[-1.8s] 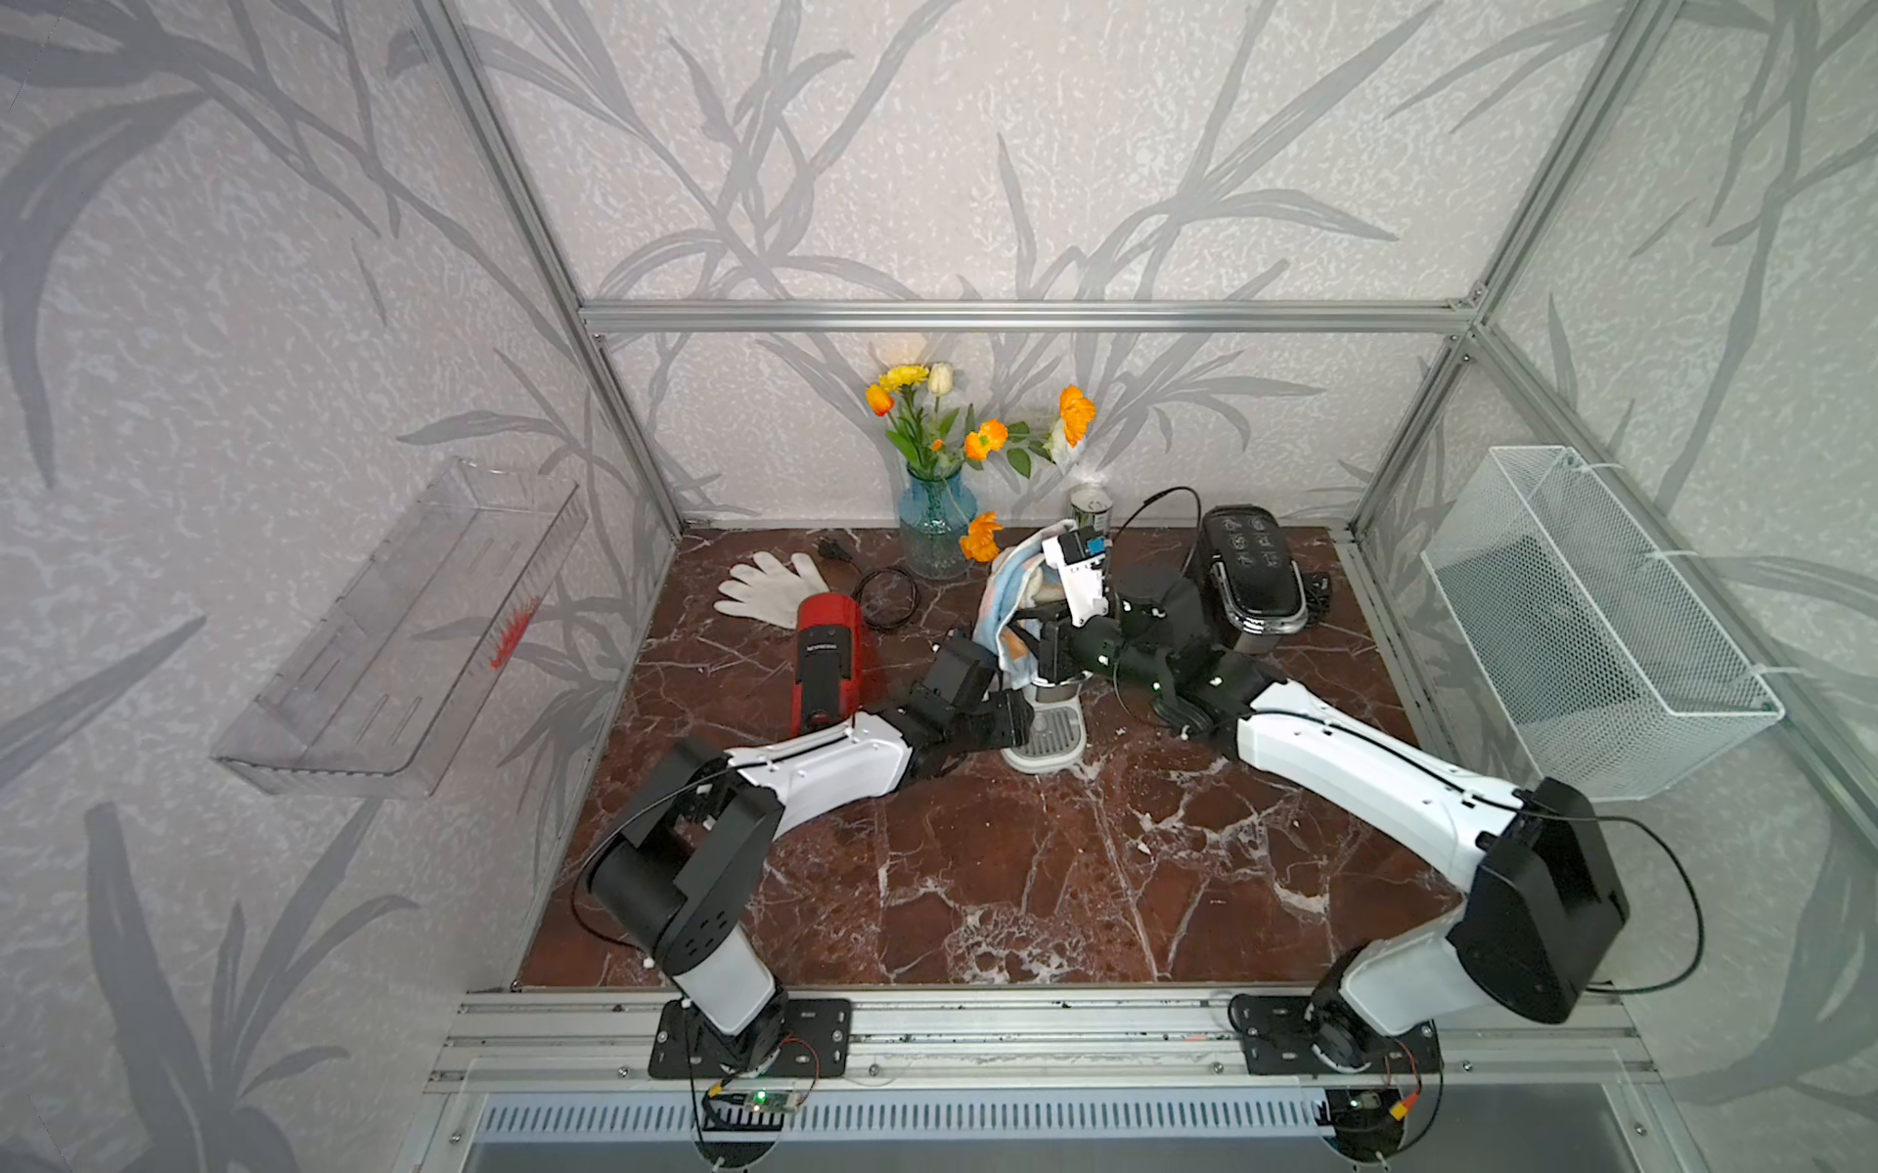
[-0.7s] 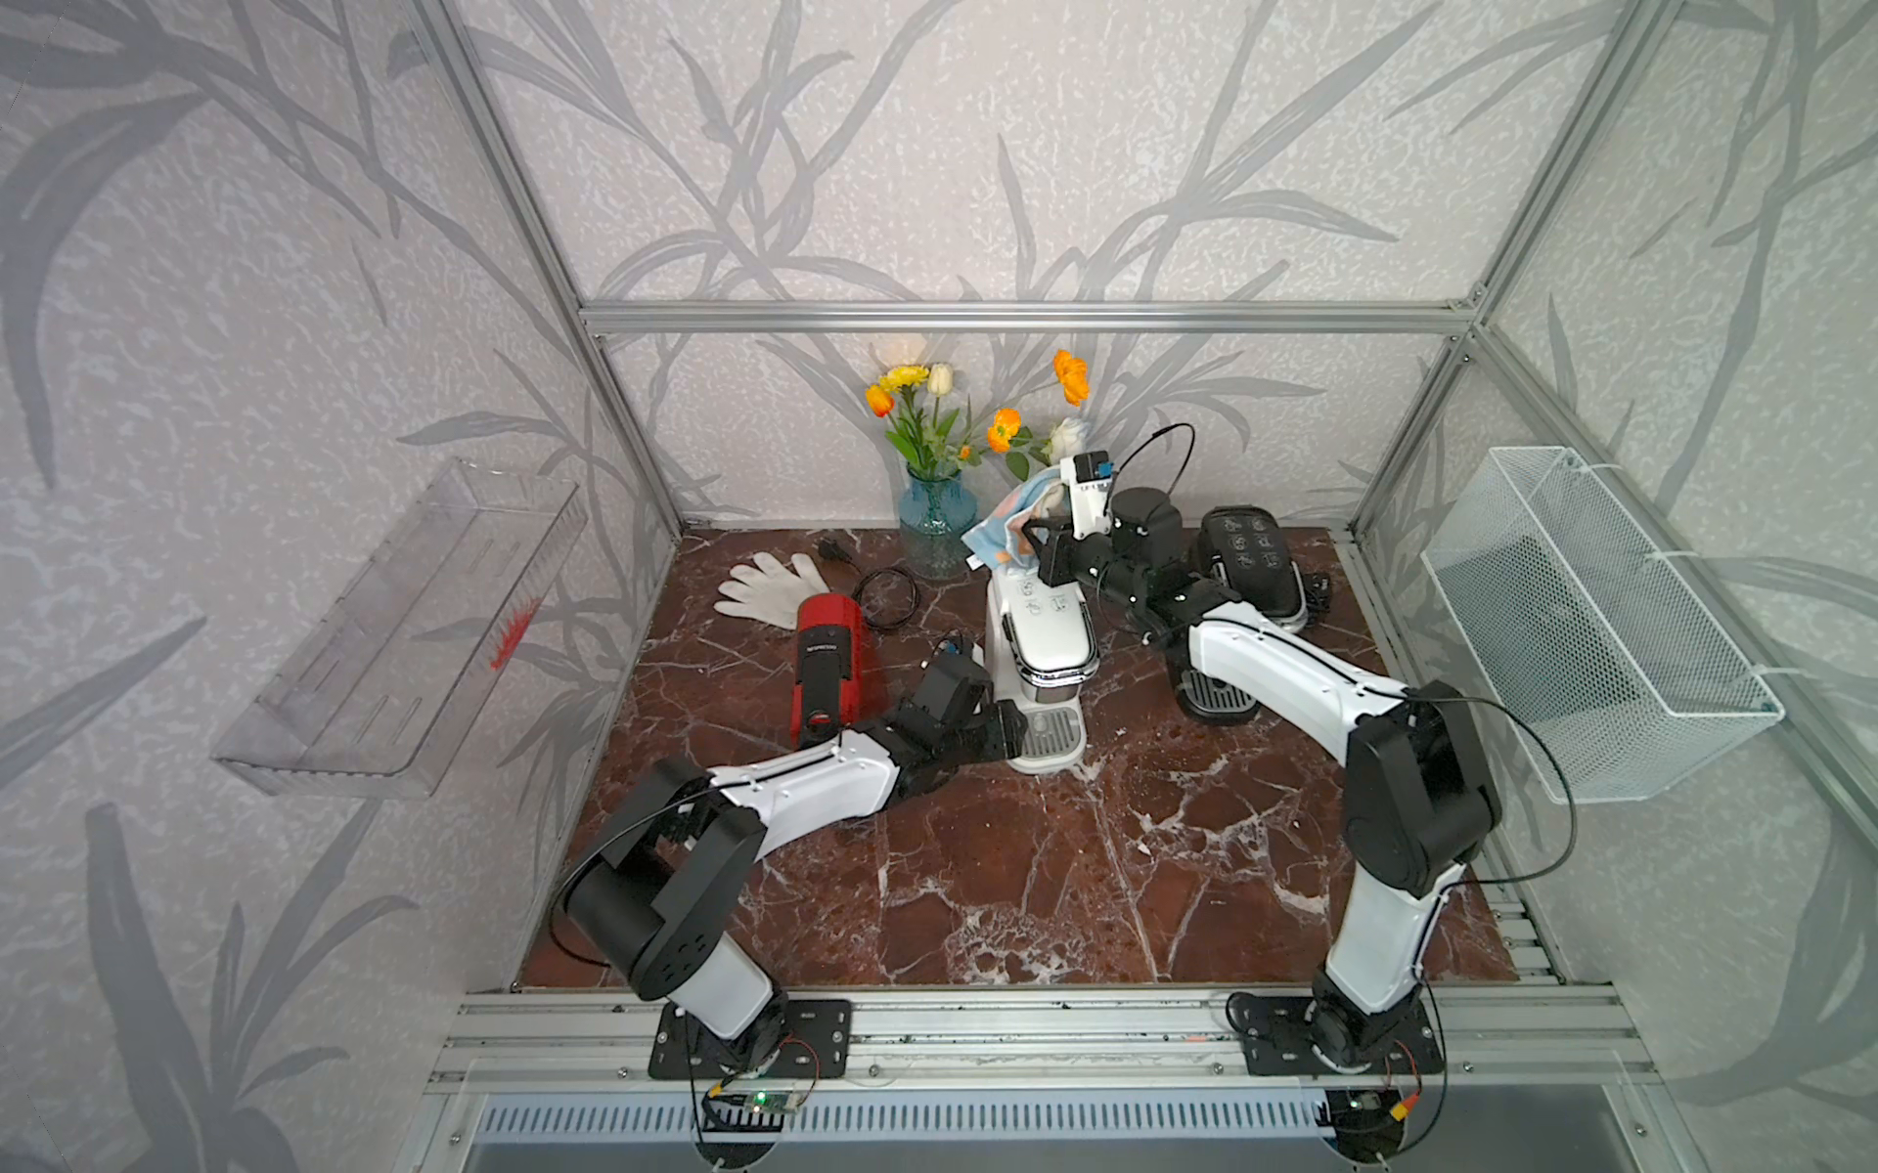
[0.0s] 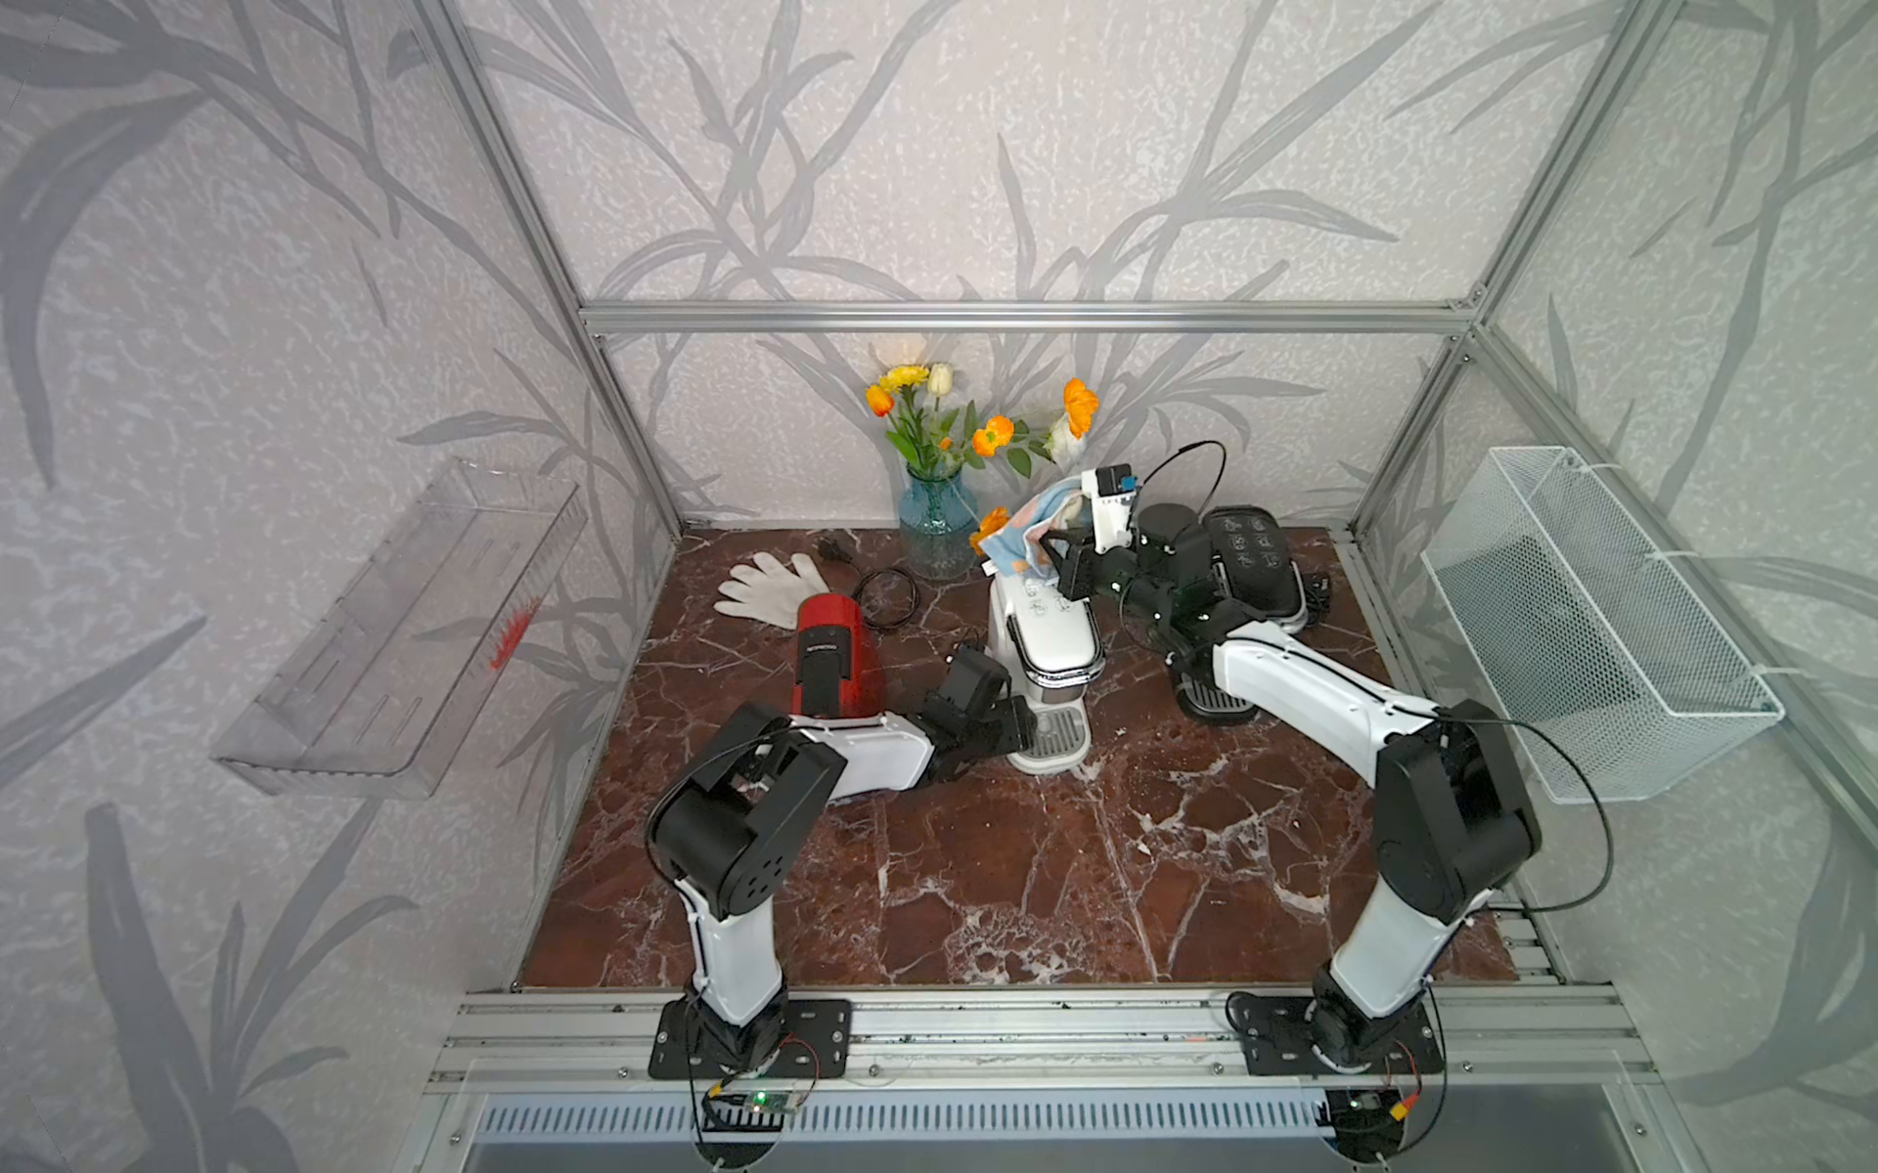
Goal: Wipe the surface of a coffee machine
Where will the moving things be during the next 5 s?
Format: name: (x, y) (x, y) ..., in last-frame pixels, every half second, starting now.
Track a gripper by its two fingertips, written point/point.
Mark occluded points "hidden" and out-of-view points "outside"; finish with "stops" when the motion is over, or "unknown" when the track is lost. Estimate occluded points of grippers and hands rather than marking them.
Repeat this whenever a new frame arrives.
blue and pink cloth: (1033, 528) (1071, 545) (1063, 563) (1059, 583) (1045, 615) (1027, 646) (1021, 657) (1021, 655) (1019, 649) (1016, 657) (1002, 658)
white coffee machine: (1045, 669) (1109, 669) (1128, 667) stops
left gripper: (1033, 704)/(1036, 739) (1089, 698)/(1094, 736) (1089, 692)/(1091, 730) (1066, 646)/(1063, 681) (1044, 599)/(1042, 621) (1051, 592)/(1051, 607) (1060, 594)/(1060, 609) (1064, 604)/(1064, 617) (1061, 609)/(1061, 619) (1050, 619)/(1050, 626) (1030, 620)/(1030, 626)
right gripper: (1039, 537)/(1039, 545) (1083, 551)/(1083, 560) (1073, 574)/(1073, 583) (1066, 601)/(1066, 610) (1062, 625)/(1062, 634) (1051, 644)/(1051, 653) (1046, 646)/(1046, 656) (1048, 642)/(1048, 654) (1045, 638)/(1045, 663) (1066, 639)/(1068, 659) (1124, 635)/(1125, 653)

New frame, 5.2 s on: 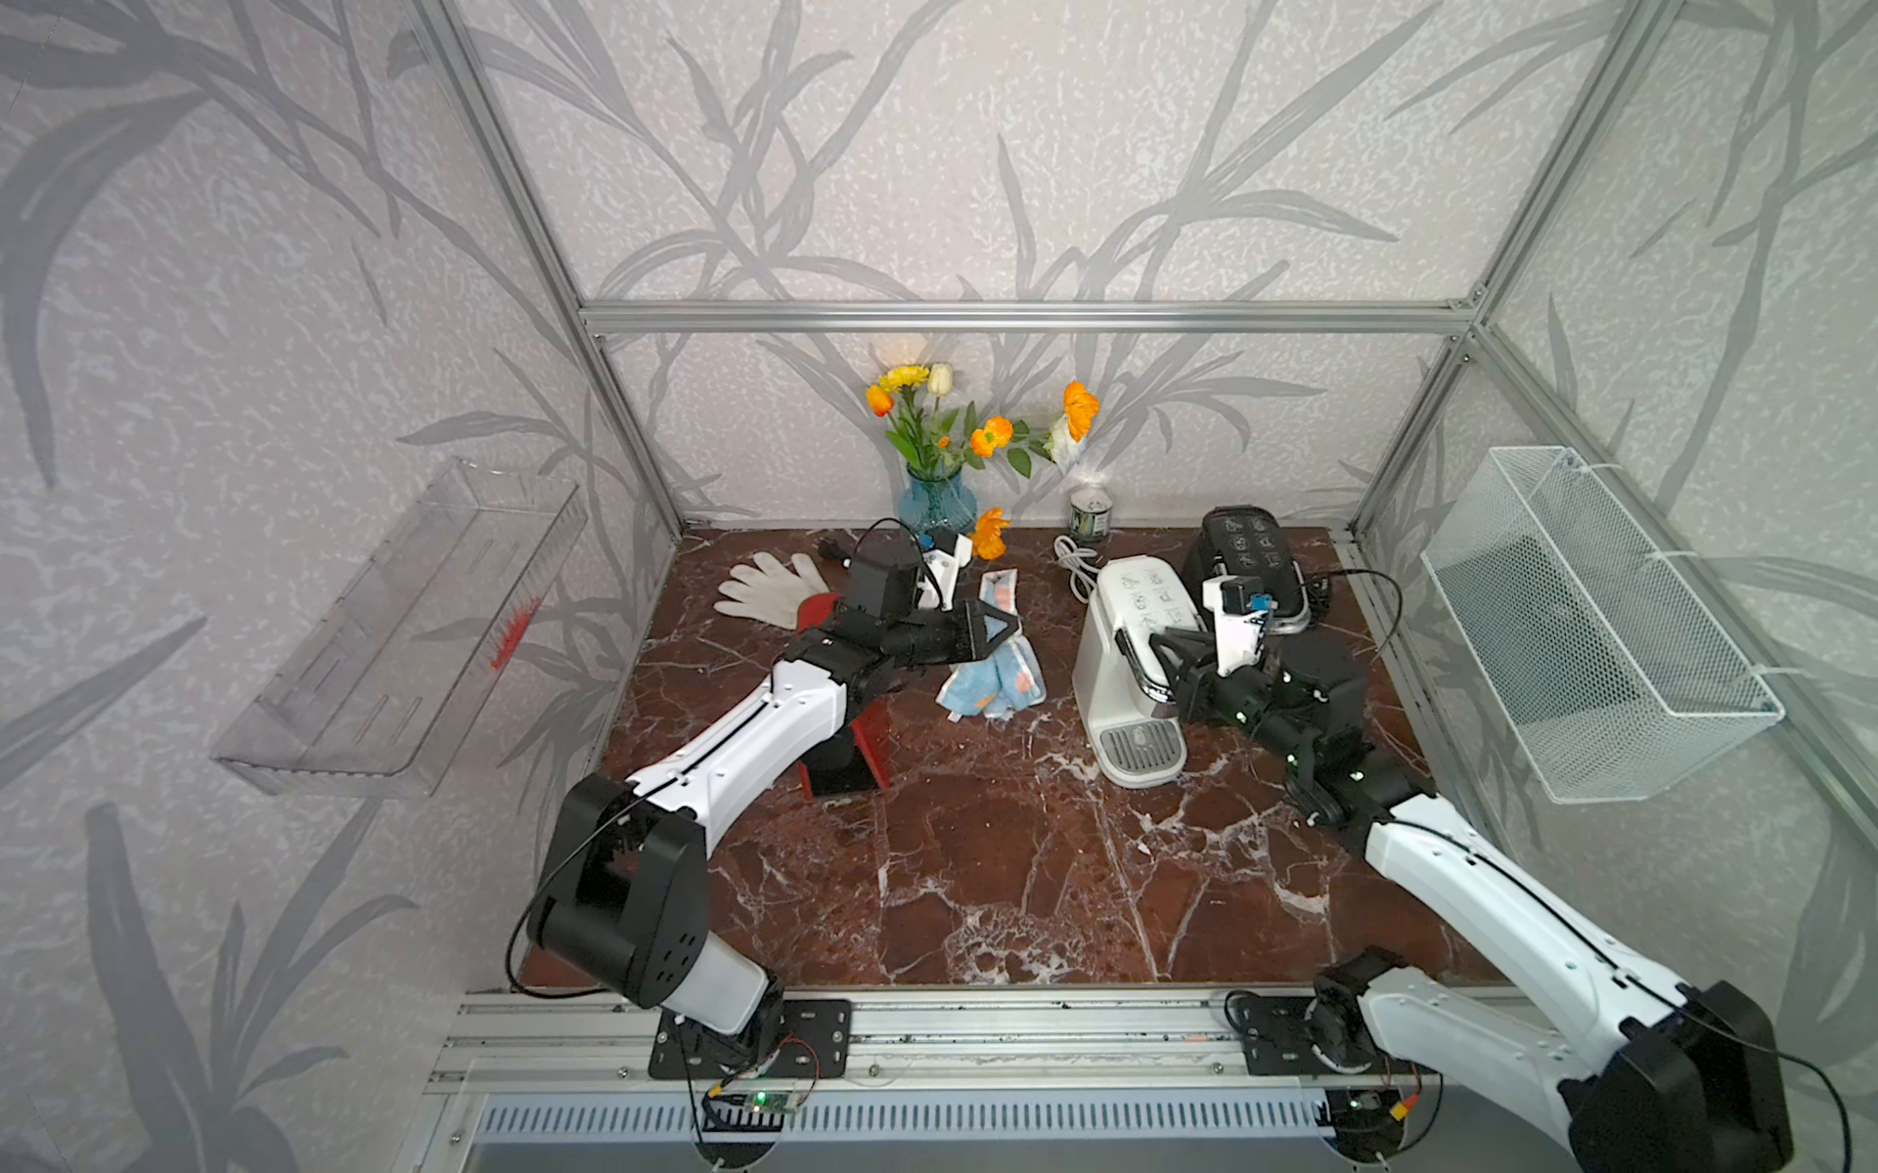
blue and pink cloth: (995, 657) (998, 666) (1027, 589) (1074, 531) (1070, 583) (1066, 618) (1062, 623) (1077, 582) (1055, 631) stops
orange flower stem: (1009, 460) (1009, 460) (1009, 460) (1018, 413) (1022, 432) stops
left gripper: (1021, 619)/(1021, 625) (1024, 628)/(1024, 633) (1045, 554)/(1045, 560) (1086, 487)/(1086, 493) (1094, 554)/(1094, 560) (1090, 594)/(1090, 600) (1090, 599)/(1090, 605) (1111, 559)/(1111, 565) (1085, 606)/(1085, 612) (1094, 582)/(1094, 588) (1093, 590)/(1093, 596)

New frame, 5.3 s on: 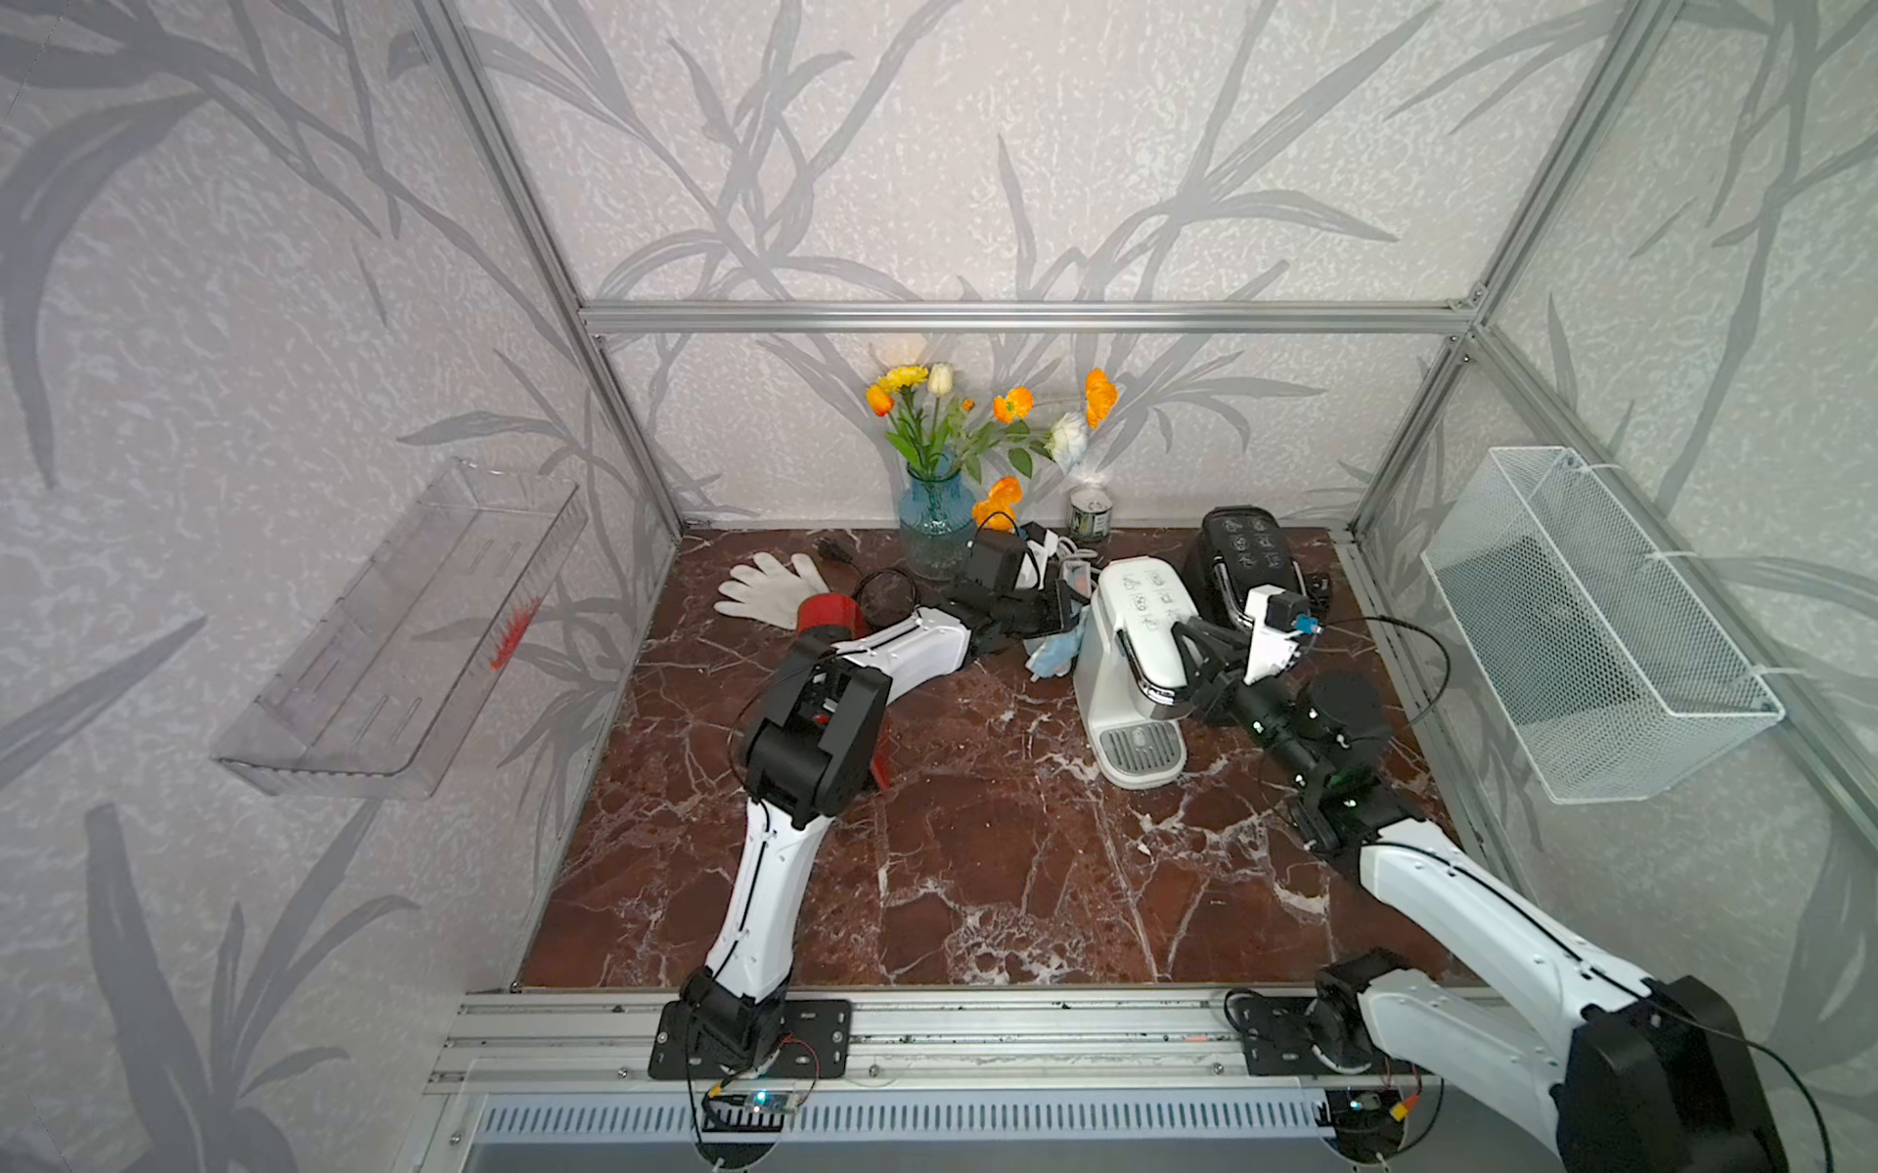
blue and pink cloth: (1059, 625) (1062, 601) (1094, 569) (1060, 630) (1059, 629) (1066, 612) stops
left gripper: (1092, 595)/(1092, 601) (1100, 578)/(1100, 584) (1136, 548)/(1136, 554) (1094, 607)/(1094, 613) (1089, 597)/(1089, 603) (1094, 570)/(1094, 576) (1098, 550)/(1098, 556) (1098, 558)/(1098, 564) stops

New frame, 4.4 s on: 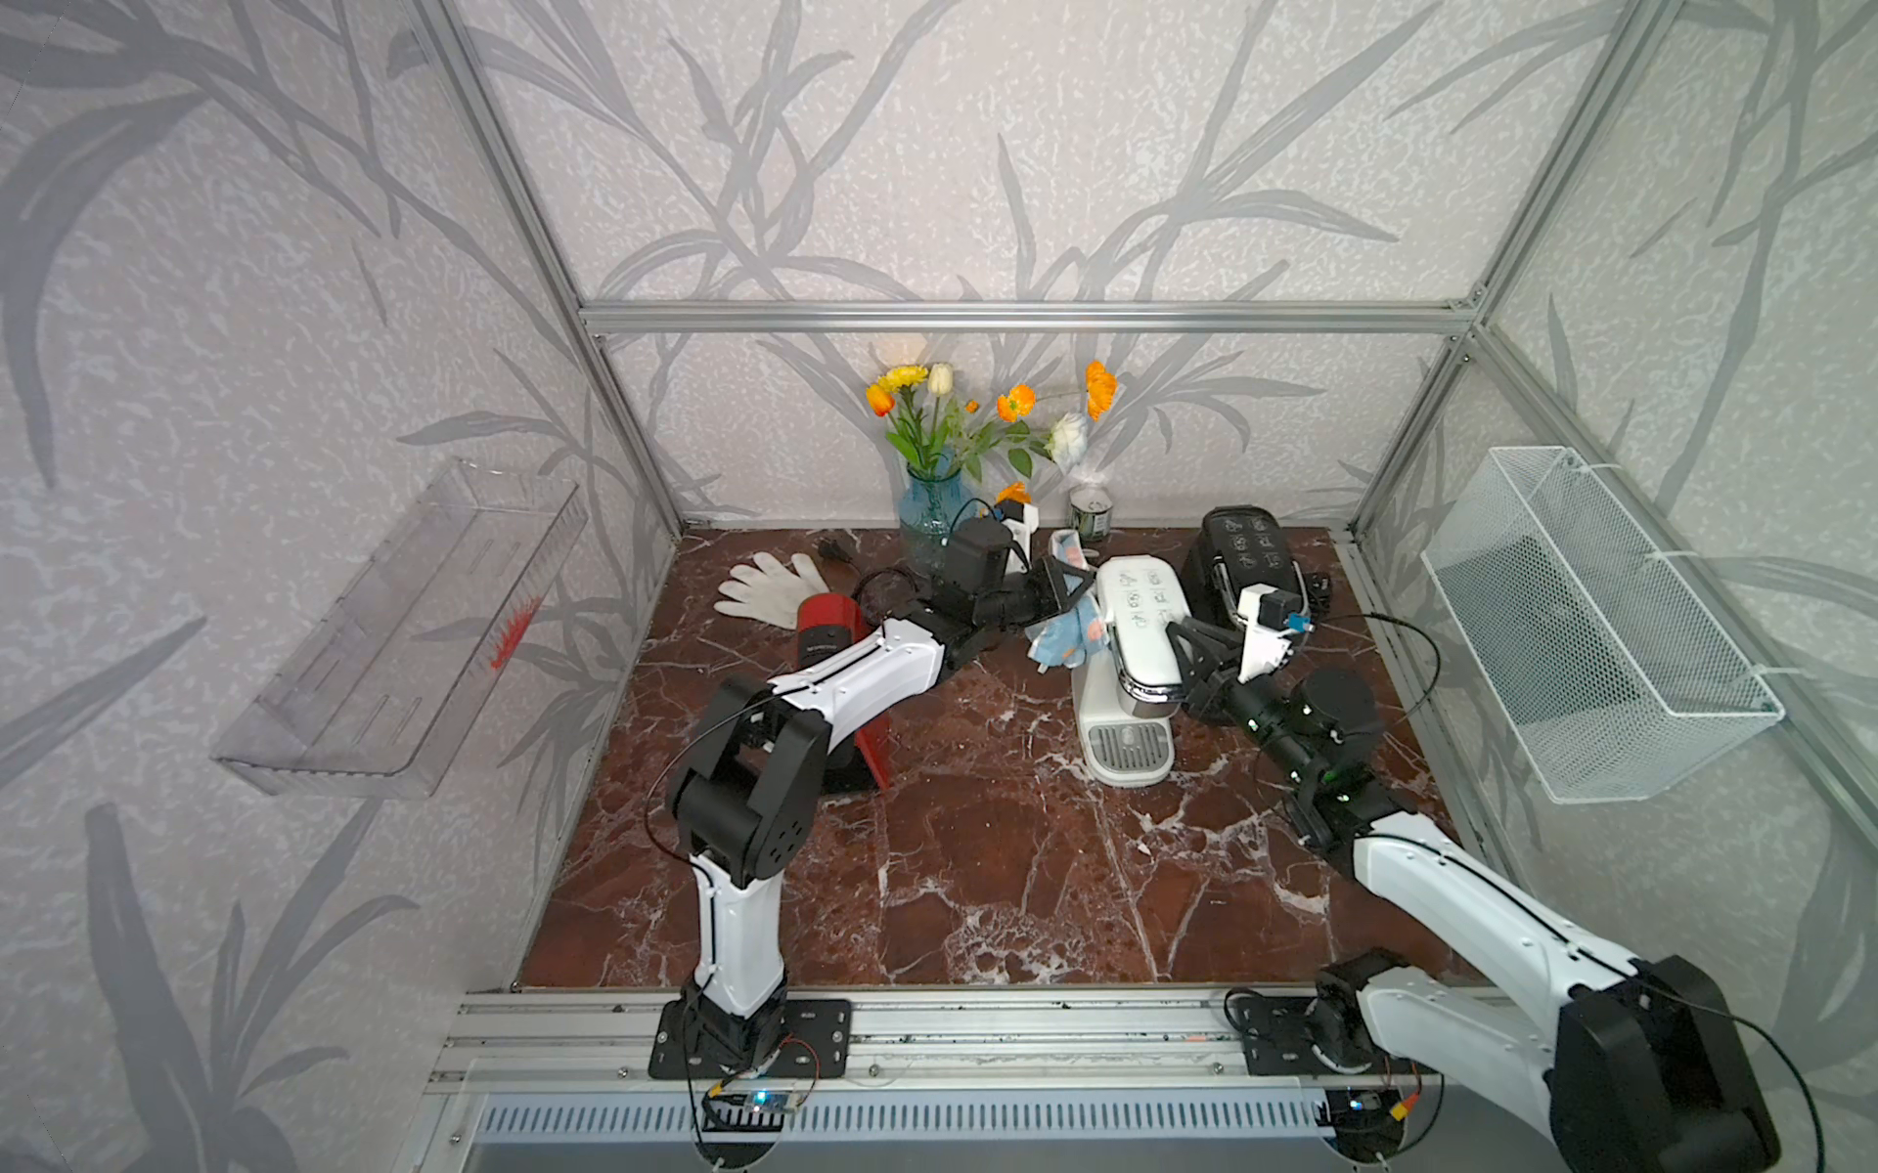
blue and pink cloth: (1065, 613) (1066, 610) (1067, 607) (1067, 610) (1062, 638) (1057, 666) (1058, 682) (1066, 687) (1064, 711) (1058, 736) (1065, 736)
left gripper: (1098, 572)/(1098, 578) (1098, 568)/(1098, 574) (1098, 563)/(1098, 569) (1097, 566)/(1097, 572) (1094, 597)/(1094, 602) (1091, 627)/(1091, 633) (1097, 643)/(1097, 649) (1110, 647)/(1110, 653) (1100, 673)/(1100, 678) (1077, 698)/(1077, 704) (1078, 699)/(1078, 705)

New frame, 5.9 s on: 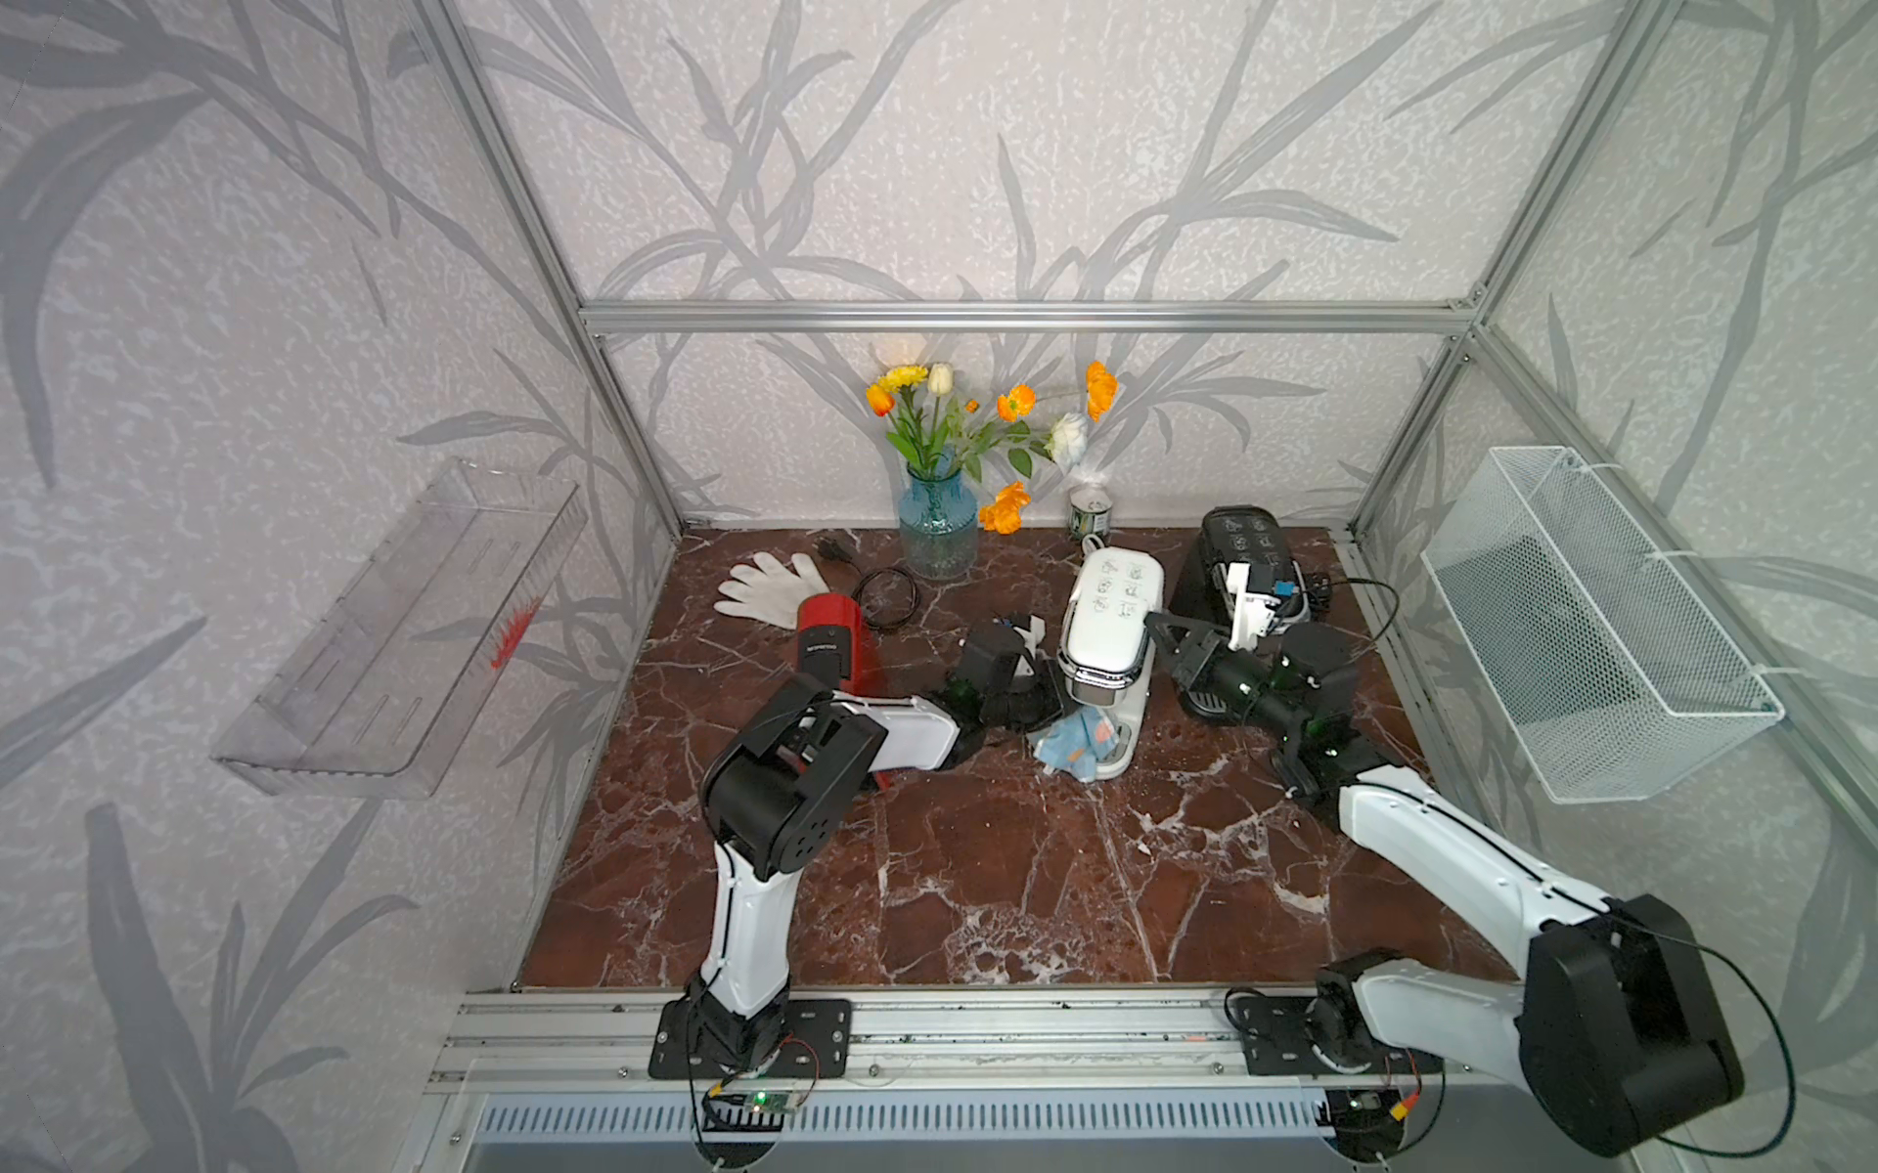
blue and pink cloth: (1077, 736) (1079, 738) (1082, 741) (1090, 745) (1056, 730) (1035, 704) (1043, 679) (1049, 677) (1083, 720) (1092, 726) (1065, 694)
left gripper: (1080, 701)/(1080, 707) (1081, 703)/(1081, 709) (1082, 706)/(1082, 712) (1088, 712)/(1088, 718) (1056, 694)/(1056, 700) (1041, 665)/(1041, 671) (1054, 639)/(1054, 644) (1056, 636)/(1056, 642) (1073, 686)/(1073, 691) (1075, 693)/(1075, 699) (1053, 660)/(1054, 666)

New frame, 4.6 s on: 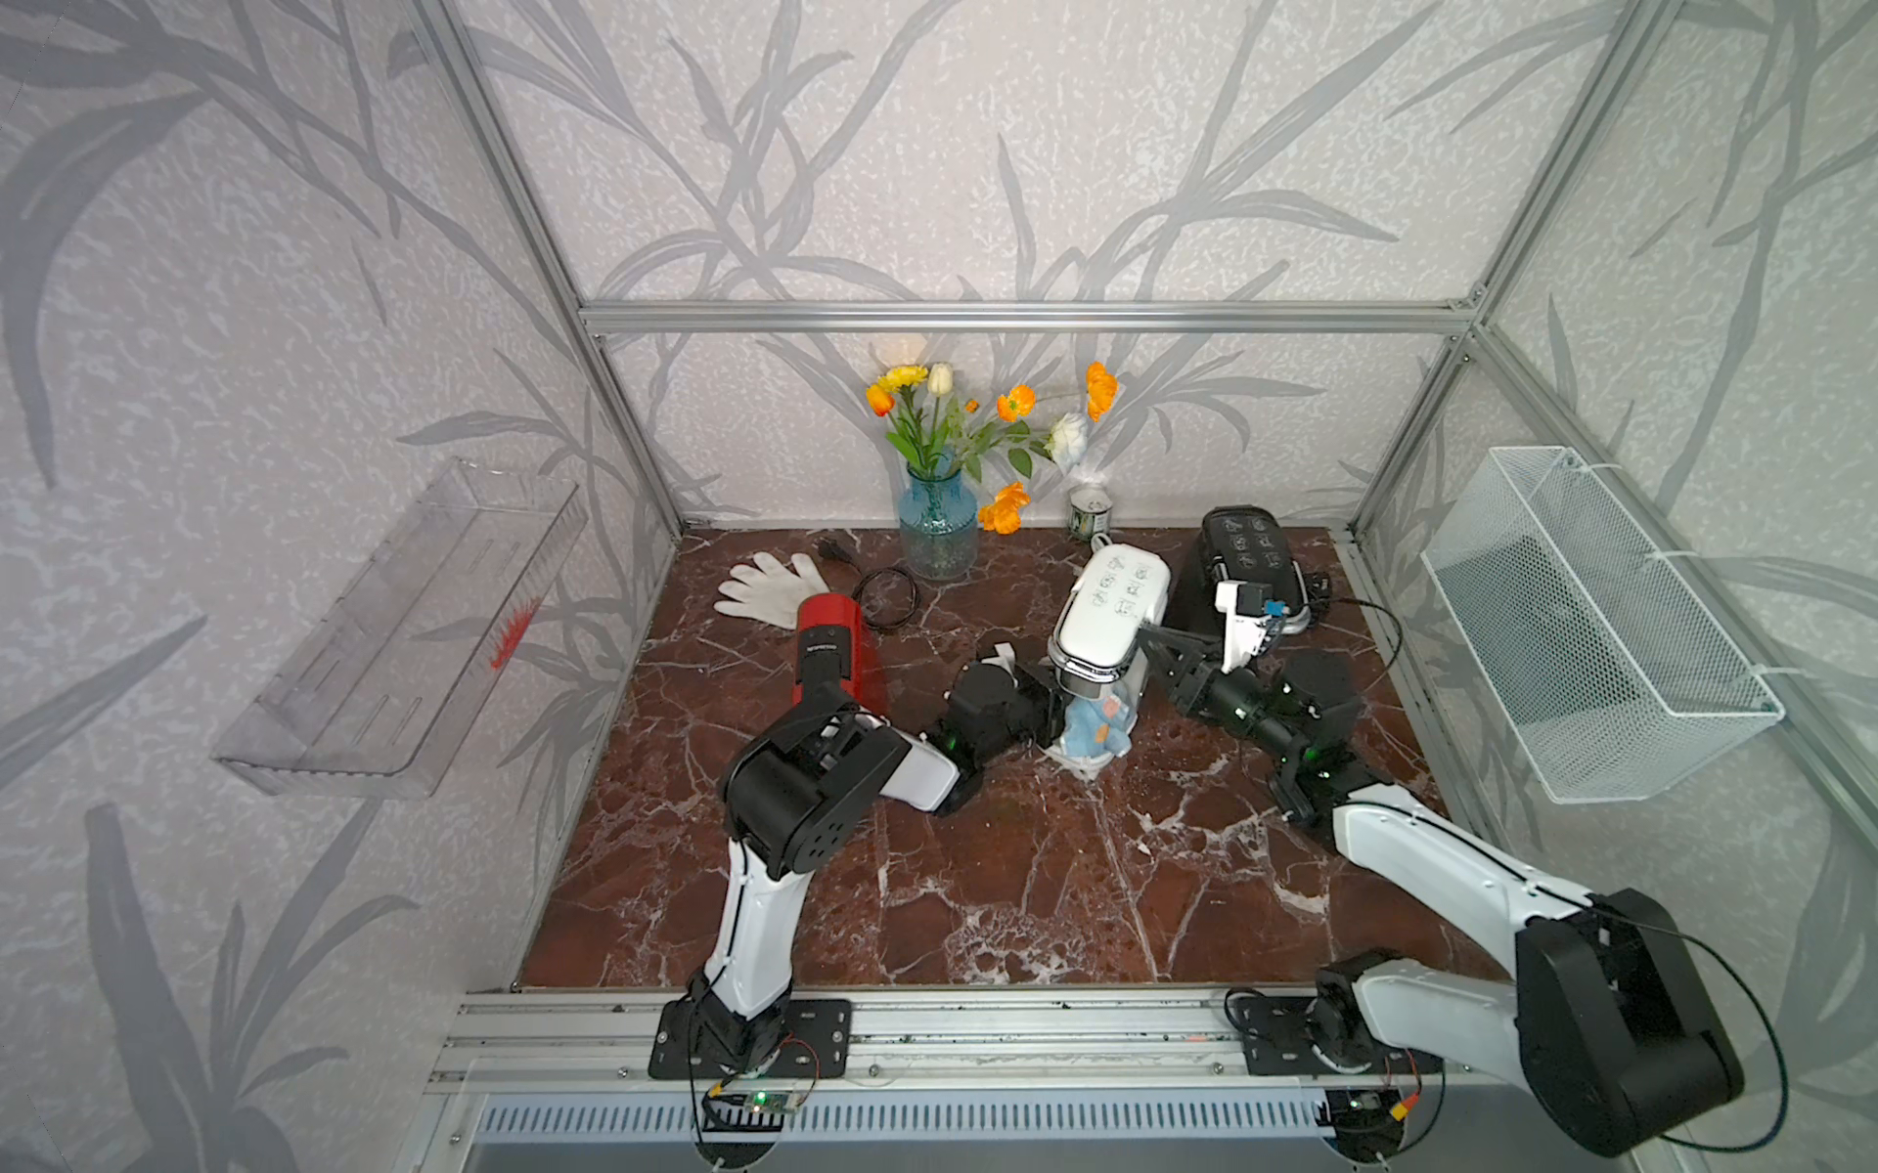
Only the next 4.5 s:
blue and pink cloth: (1092, 724) (1058, 687) (1024, 651) (1024, 620) (1025, 604) (1028, 636) (1037, 685) (1054, 696) (1071, 707) (1072, 705)
left gripper: (1074, 692)/(1074, 698) (1048, 651)/(1050, 657) (1024, 607)/(1027, 613) (1024, 570)/(1027, 576) (1030, 553)/(1033, 559) (1042, 588)/(1045, 594) (1049, 638)/(1052, 644) (1054, 656)/(1057, 662) stops
right gripper: (1138, 625)/(1138, 639) (1138, 625)/(1138, 639) (1138, 625)/(1138, 639) (1138, 625)/(1138, 639) (1138, 625)/(1138, 639) (1138, 625)/(1138, 639) (1136, 635)/(1136, 649) (1129, 659)/(1129, 672) (1122, 684)/(1122, 696) (1121, 699)/(1121, 710)

